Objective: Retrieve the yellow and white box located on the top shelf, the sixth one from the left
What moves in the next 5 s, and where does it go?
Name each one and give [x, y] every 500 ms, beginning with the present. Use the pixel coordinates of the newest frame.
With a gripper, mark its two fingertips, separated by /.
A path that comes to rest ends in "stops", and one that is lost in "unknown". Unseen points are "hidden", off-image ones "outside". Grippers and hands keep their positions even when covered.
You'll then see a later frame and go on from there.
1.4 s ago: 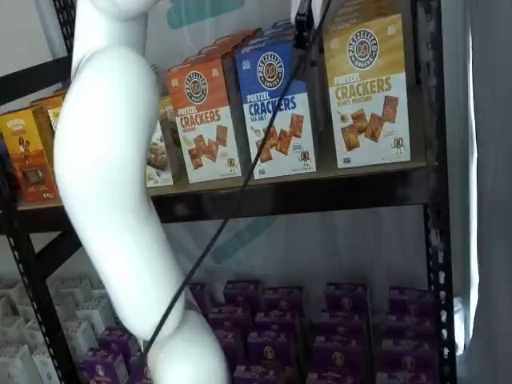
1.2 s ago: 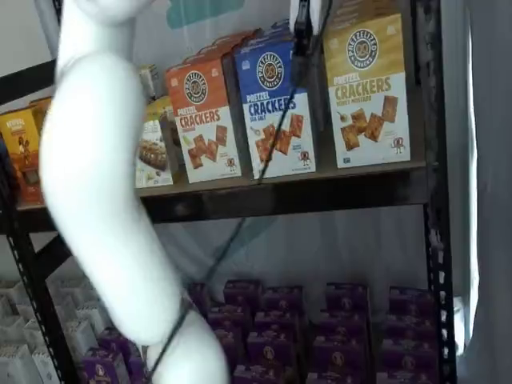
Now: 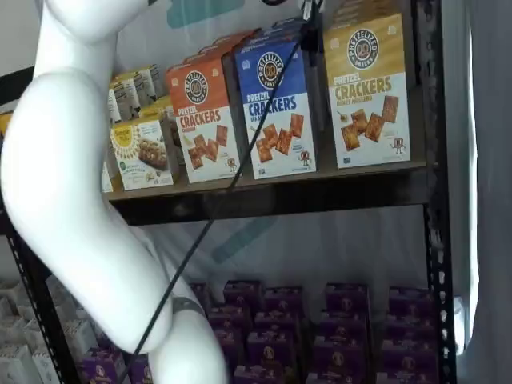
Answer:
yellow and white pretzel cracker box: [368, 93] [368, 93] [368, 93] [368, 93] [367, 94] [367, 95] [367, 95] [367, 95] [368, 94] [361, 90] [354, 88]
black two-finger gripper: [309, 50]/[314, 66] [327, 47]/[332, 63] [340, 46]/[346, 63] [346, 49]/[351, 65] [349, 53]/[354, 66] [348, 56]/[352, 66] [347, 58]/[351, 66] [347, 59]/[351, 66] [349, 58]/[353, 64] [342, 54]/[346, 61] [334, 54]/[338, 62]

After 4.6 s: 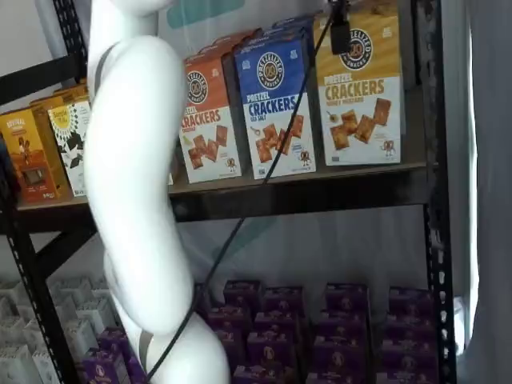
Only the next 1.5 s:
yellow and white pretzel cracker box: [359, 89] [351, 94] [335, 123] [306, 147]
black two-finger gripper: [341, 53]/[345, 60] [331, 59]/[336, 66] [311, 83]/[317, 88] [280, 110]/[288, 113]

